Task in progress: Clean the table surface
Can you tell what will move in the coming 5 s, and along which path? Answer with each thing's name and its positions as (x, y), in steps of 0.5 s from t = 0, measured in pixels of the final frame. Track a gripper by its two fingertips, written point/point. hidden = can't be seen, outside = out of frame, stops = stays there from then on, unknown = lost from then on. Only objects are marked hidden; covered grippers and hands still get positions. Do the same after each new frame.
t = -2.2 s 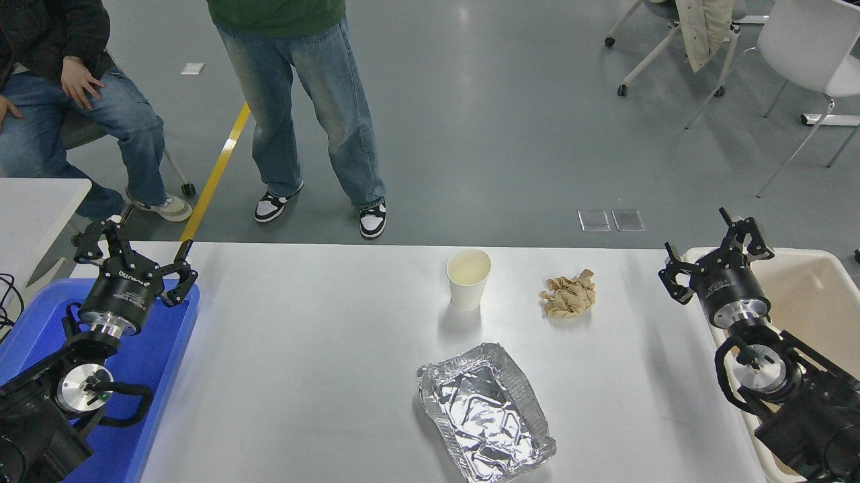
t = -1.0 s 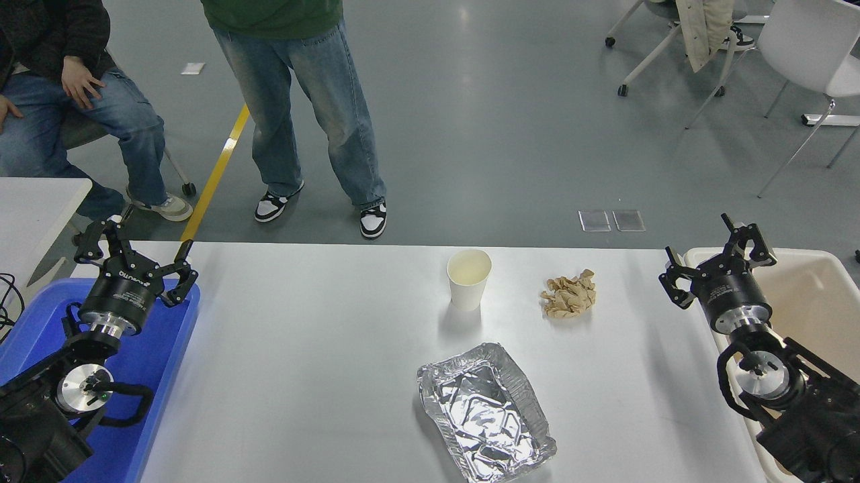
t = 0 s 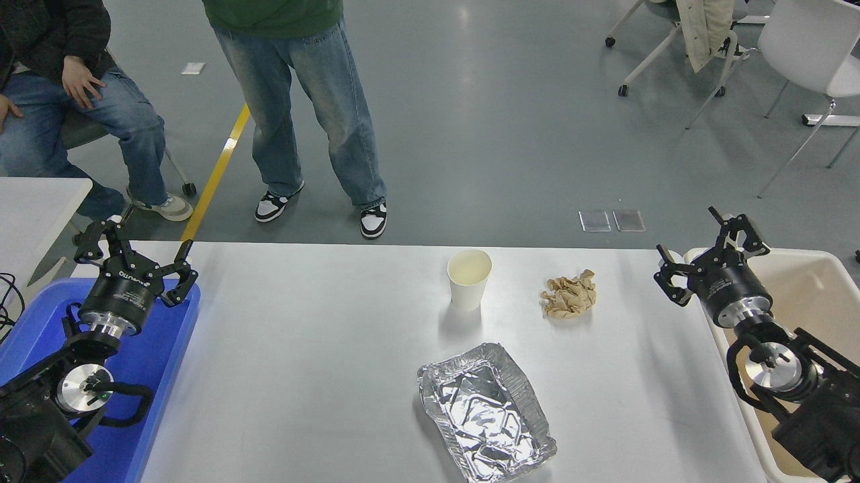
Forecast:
robot's right gripper: (714, 206)/(665, 240) (710, 190)/(667, 232) (585, 183)/(592, 230) (465, 221)/(506, 239) (459, 240)/(506, 241) (497, 250)/(543, 252) (480, 252)/(525, 257) (469, 260)/(514, 266) (466, 267)/(510, 274) (463, 270)/(499, 276) (466, 277)/(486, 280)

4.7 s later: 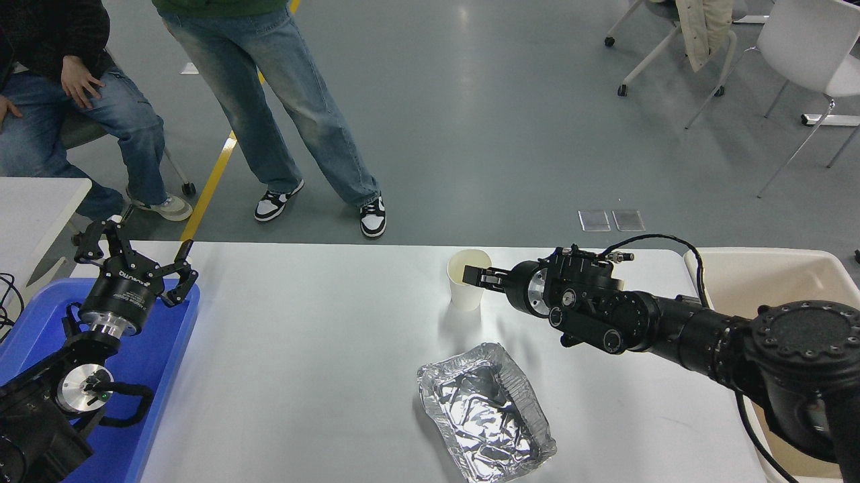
white paper cup: (468, 279) (466, 285) (459, 278) (436, 257) (492, 226) (649, 212) (782, 279) (824, 344) (824, 360) (825, 343) hidden
robot's right gripper: (464, 272)/(493, 277) (474, 279)/(479, 279) (469, 272)/(469, 272) (437, 251)/(437, 251) (485, 214)/(485, 214) (676, 183)/(676, 183) (842, 282)/(842, 282) (853, 353)/(853, 353) (841, 369)/(841, 369) (817, 333)/outside (820, 322)/outside

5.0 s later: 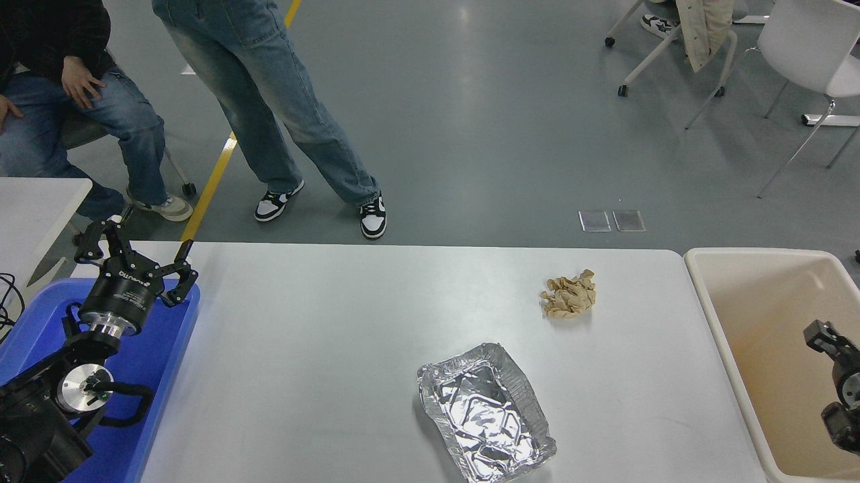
robot's right gripper: (820, 322)/outside (799, 305)/(818, 353) (750, 250)/(720, 295) (675, 213)/(637, 257) (625, 234)/(598, 282) (675, 214)/(641, 256) (698, 212)/(661, 251) (578, 195)/(580, 238) (502, 277)/(536, 290) (503, 355)/(543, 341) (498, 390)/(538, 373)

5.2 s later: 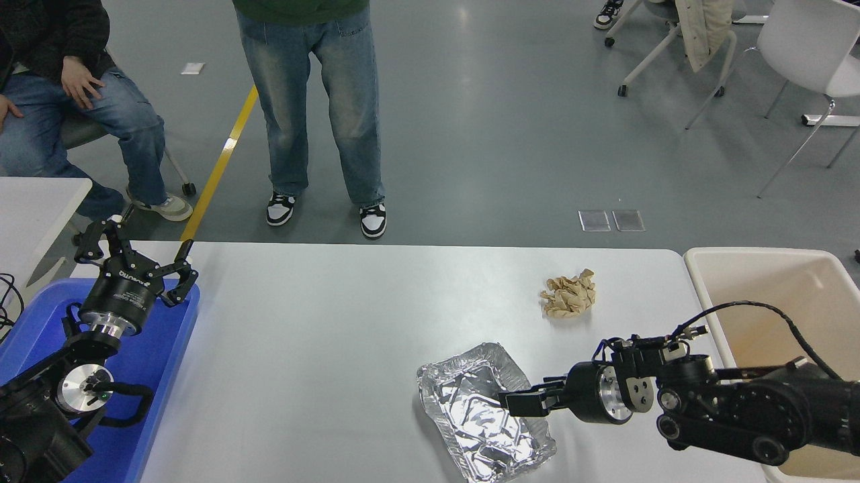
aluminum foil tray: (485, 412) (485, 412) (485, 412) (485, 412) (485, 411) (500, 399) (552, 355) (660, 265) (787, 257) (834, 320) (818, 365)
robot's right gripper: (494, 403)/(534, 389) (498, 400)/(538, 391) (493, 406)/(528, 398) (509, 399)/(513, 398) (512, 392)/(512, 392) (523, 378)/(523, 378) (587, 327)/(587, 327) (685, 232)/(685, 232) (851, 251)/(851, 251) outside outside

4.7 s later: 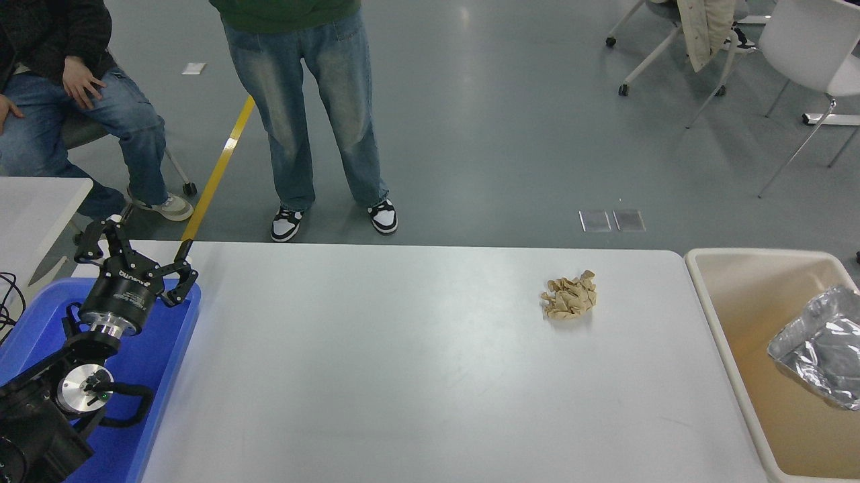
aluminum foil tray: (833, 349) (808, 376) (787, 397) hidden hidden hidden hidden hidden hidden hidden hidden
robot's right gripper: outside outside outside outside (808, 305)/(805, 356) (674, 223)/(652, 269) (678, 199)/(642, 239) (682, 193)/(643, 232) (659, 178)/(624, 220) (550, 193)/(555, 239) (515, 258)/(554, 278)

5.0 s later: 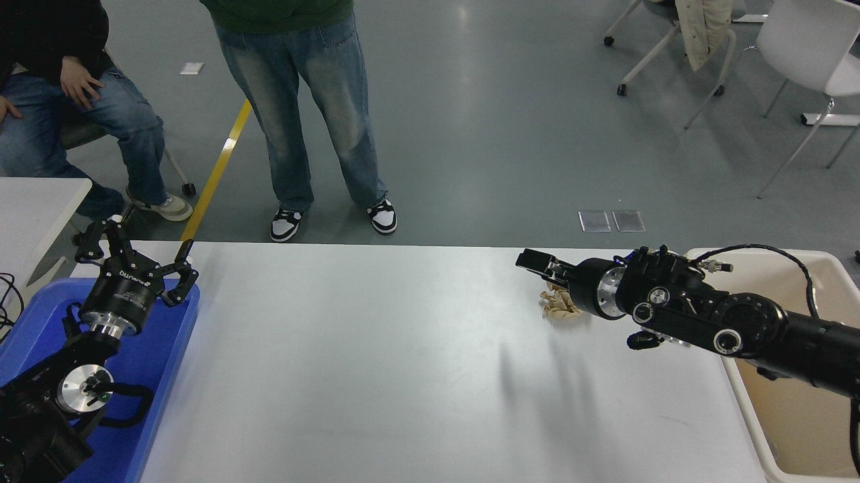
crumpled brown paper: (568, 295) (568, 295) (568, 295) (568, 295) (568, 295) (568, 295) (568, 295) (568, 295) (565, 295) (559, 297) (540, 299)
robot's right gripper: (515, 258)/(554, 278) (516, 274)/(561, 283) (539, 261)/(586, 266) (553, 267)/(601, 274) (577, 270)/(624, 285) (580, 267)/(625, 286) (565, 267)/(606, 291) (552, 269)/(591, 294) (553, 280)/(582, 298) (560, 294)/(560, 294) (547, 293)/(547, 293)

